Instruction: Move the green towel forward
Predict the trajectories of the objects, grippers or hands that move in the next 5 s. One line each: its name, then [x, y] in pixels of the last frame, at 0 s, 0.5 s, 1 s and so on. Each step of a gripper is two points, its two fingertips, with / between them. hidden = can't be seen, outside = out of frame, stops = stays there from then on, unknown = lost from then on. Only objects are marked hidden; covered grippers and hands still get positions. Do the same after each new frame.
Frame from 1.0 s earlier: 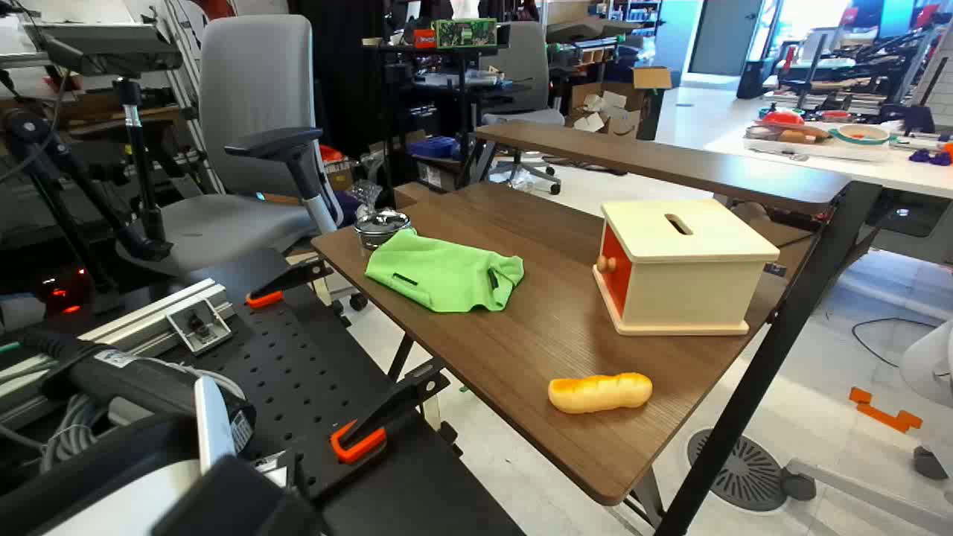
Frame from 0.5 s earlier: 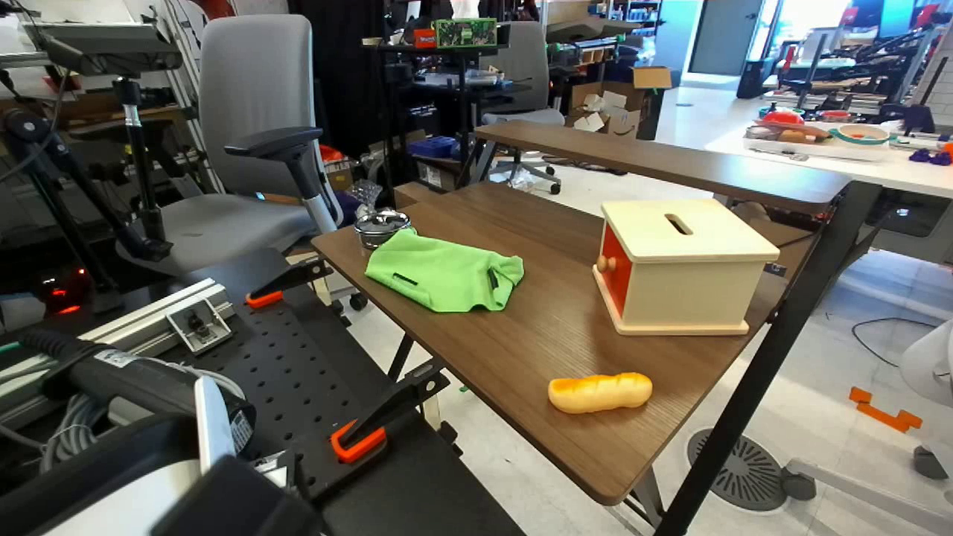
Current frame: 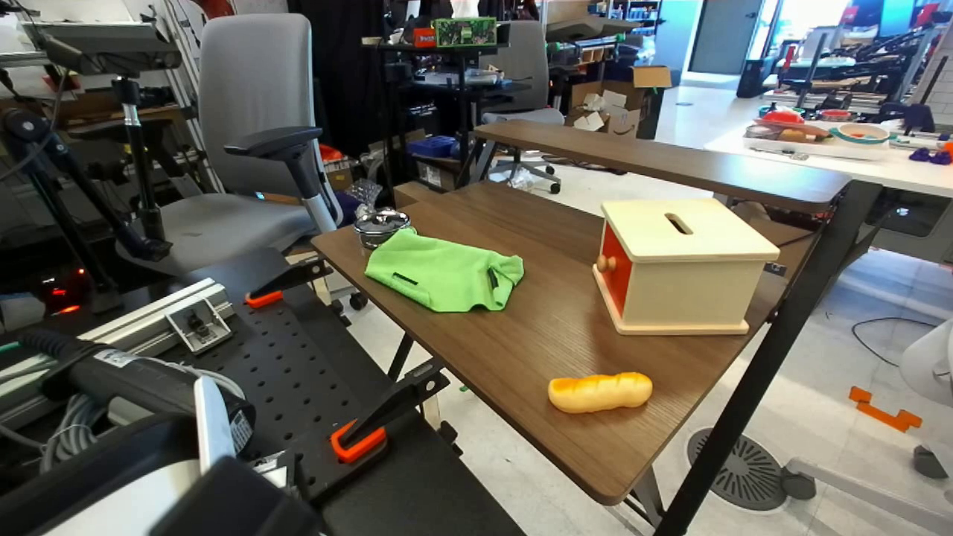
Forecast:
green towel: [444, 271] [444, 271] [444, 271] [444, 271] [444, 271] [444, 271] [444, 271] [455, 264] [476, 247] [486, 231] [482, 220]
gripper: outside outside [358, 72]/[317, 62] [369, 160]/[333, 139] [404, 218]/[368, 196] [433, 257]/[396, 238] [449, 279]/[414, 259] [461, 281]/[427, 263] [483, 271]/[449, 254] [503, 254]/[470, 240] [495, 235]/[464, 223]

